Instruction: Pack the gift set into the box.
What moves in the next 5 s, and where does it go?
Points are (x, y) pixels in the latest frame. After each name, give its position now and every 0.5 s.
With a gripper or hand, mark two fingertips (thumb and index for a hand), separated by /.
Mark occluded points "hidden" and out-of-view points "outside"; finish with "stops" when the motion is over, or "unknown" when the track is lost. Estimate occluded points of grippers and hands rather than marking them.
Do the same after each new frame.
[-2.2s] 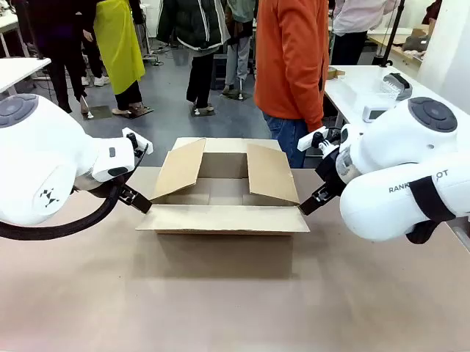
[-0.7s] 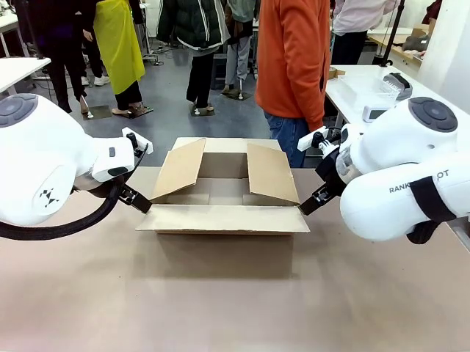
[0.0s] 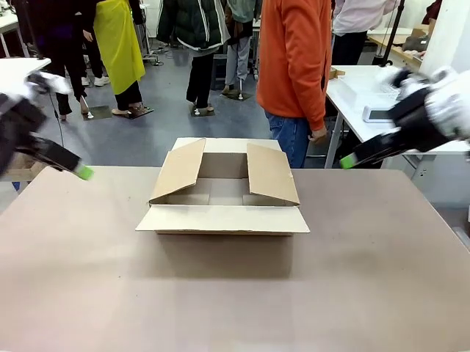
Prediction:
hand on the left: (325, 138)/(317, 144) (326, 137)/(318, 143) (369, 121)/(360, 128) (404, 109)/(394, 117) outside (397, 69)/(397, 76) outside outside outside outside (389, 70)/(391, 78)
robot's left gripper: (83, 176)/(61, 168) outside outside outside (137, 160)/(121, 166) (140, 158)/(123, 164) (185, 166)/(154, 168) (201, 163)/(168, 160) (211, 171)/(177, 165) (200, 173)/(166, 164) (187, 157)/(153, 149)
robot's right gripper: (373, 160)/(348, 162) outside outside outside/(460, 138) (325, 155)/(290, 155) (314, 169)/(279, 174) (293, 170)/(259, 176) (290, 167)/(256, 172) stops

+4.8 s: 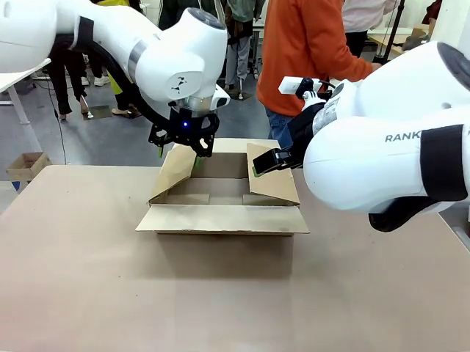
robot's left gripper: (196, 165)/(163, 156) (166, 149)/(129, 144) (144, 158)/(107, 161) (147, 159)/(115, 169) stops
robot's right gripper: (290, 166)/(256, 171) (290, 167)/(256, 171) (290, 166)/(256, 171) (290, 167)/(256, 171) (291, 153)/(258, 165) (292, 156)/(256, 165) (284, 177)/(250, 185) (275, 173)/(243, 181) (283, 166)/(252, 177) (303, 144)/(270, 156) (342, 139)/(306, 144)

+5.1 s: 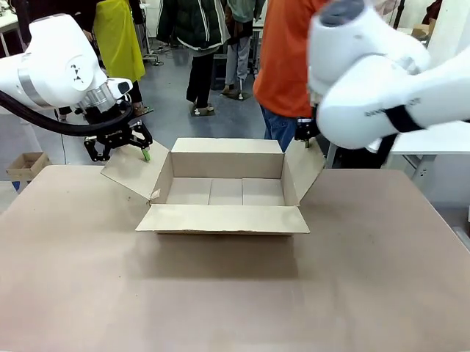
white plastic basket: hidden hidden hidden hidden hidden hidden (328, 94) (328, 102) (295, 99) (255, 93) (239, 121)
white digital clock: hidden hidden hidden hidden hidden hidden (311, 92) (307, 101) (269, 96) (222, 87) (204, 116)
gray zippered pouch: hidden hidden hidden hidden hidden hidden hidden (330, 99) (299, 94) (260, 88) (245, 117)
hand on the left: outside outside outside outside outside (340, 69)/(342, 78) (322, 78)/(328, 89) (308, 89)/(314, 102) (266, 83)/(267, 94) (218, 73)/(210, 82) (203, 99)/(190, 109)
hand on the right: outside outside outside outside outside outside outside outside outside (295, 76)/(297, 89) (286, 104)/(293, 116)

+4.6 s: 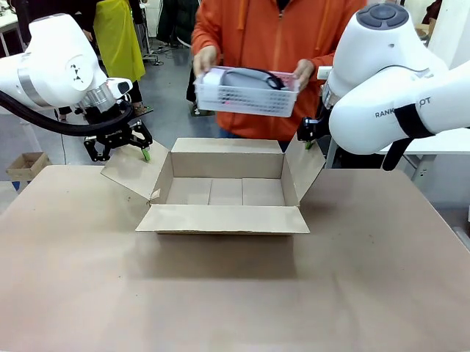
white plastic basket: (247, 92) (237, 128) (228, 164) (222, 186) stops
white digital clock: (213, 85) (202, 124) (191, 162) (185, 186) (185, 186) (185, 186) (185, 186) hidden hidden hidden hidden
gray zippered pouch: (252, 87) (244, 125) (235, 163) (231, 186) stops
hand on the left: (208, 70)/(199, 79) (202, 106)/(187, 117) (196, 141)/(176, 155) (192, 162)/(169, 177) outside outside (177, 150)/(170, 161) (182, 147)/(180, 164) (181, 143)/(186, 166) (162, 145)/(179, 167) (147, 164)/(166, 181)
hand on the right: (295, 76)/(297, 89) (284, 111)/(292, 123) (273, 145)/(286, 158) (267, 166)/(283, 178) outside outside (276, 152)/(282, 165) (267, 147)/(267, 163) (270, 140)/(262, 160) (284, 140)/(280, 158) (270, 159)/(291, 165)
robot's left gripper: (147, 160)/(115, 169) (147, 160)/(115, 169) (147, 160)/(115, 169) (147, 160)/(115, 169) (125, 101)/(104, 127) (33, 110)/(40, 150) (31, 103)/(39, 143) stops
robot's right gripper: (343, 146)/(308, 145) (343, 146)/(308, 145) (343, 146)/(308, 145) (343, 146)/(308, 145) (350, 105)/(320, 89) (413, 132)/(415, 93) (411, 132)/(411, 94) (416, 130)/(416, 91) stops

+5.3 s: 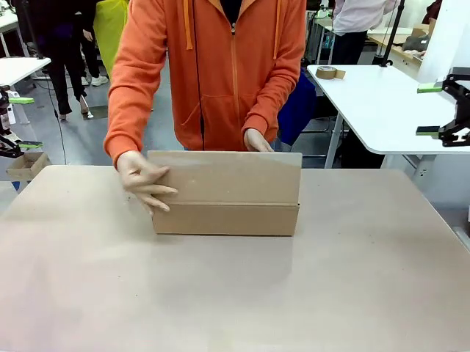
brown cardboard box: (224, 193) (222, 199) (222, 207) (222, 213) stops
hand on the left: (168, 169)/(177, 191) (184, 178)/(171, 208) (195, 167)/(174, 187) (201, 160)/(175, 173) (199, 158)/(175, 175) stops
hand on the right: (265, 157)/(279, 158) (254, 162)/(268, 160) (257, 188)/(276, 203) (259, 193)/(278, 216) (256, 158)/(269, 177) stops
robot's left gripper: (31, 105)/(39, 144) (31, 105)/(39, 144) (31, 105)/(39, 144) (31, 105)/(39, 144) (45, 104)/(59, 143) (59, 117)/(99, 138) (59, 114)/(97, 139) (100, 164)/(124, 156) (120, 176)/(131, 155) (143, 178)/(149, 156) (186, 189)/(185, 162)
robot's right gripper: (415, 130)/(416, 91) (415, 130)/(416, 91) (415, 130)/(416, 91) (415, 130)/(416, 91) (362, 120)/(360, 85) (294, 116)/(290, 110) (285, 122)/(284, 116) (251, 168)/(267, 177) (249, 178)/(262, 188) (248, 184)/(260, 201) (250, 184)/(258, 205)

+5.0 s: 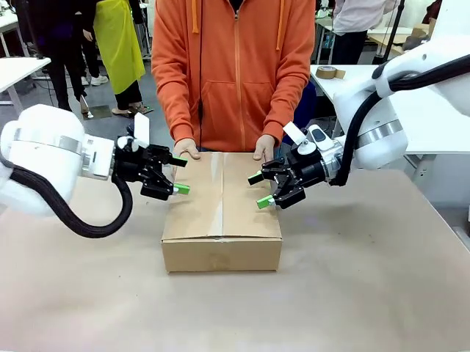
brown tape roll: (327, 73) (327, 73) (327, 73) (327, 73) (327, 73) (327, 73) (323, 72) (306, 71) (276, 82) (252, 99) (253, 96)
hand on the left: (198, 158)/(174, 174) (198, 158)/(174, 174) (198, 158)/(174, 174) (195, 156)/(176, 168) (219, 161)/(206, 171) (248, 157)/(240, 165) (275, 136)/(267, 143) (288, 104)/(283, 111) (271, 87)/(267, 94) (225, 67)/(226, 76) (222, 39)/(225, 53)
hand on the right: (256, 158)/(269, 175) (256, 158)/(269, 175) (256, 158)/(269, 175) (258, 156)/(268, 169) (268, 147)/(274, 156) (290, 116)/(294, 121) (314, 68)/(322, 67) (297, 63)/(310, 70) (270, 68)/(284, 82) (251, 80)/(259, 96) (257, 76)/(264, 90)
robot's left gripper: (186, 189)/(185, 162) (195, 205)/(195, 177) stops

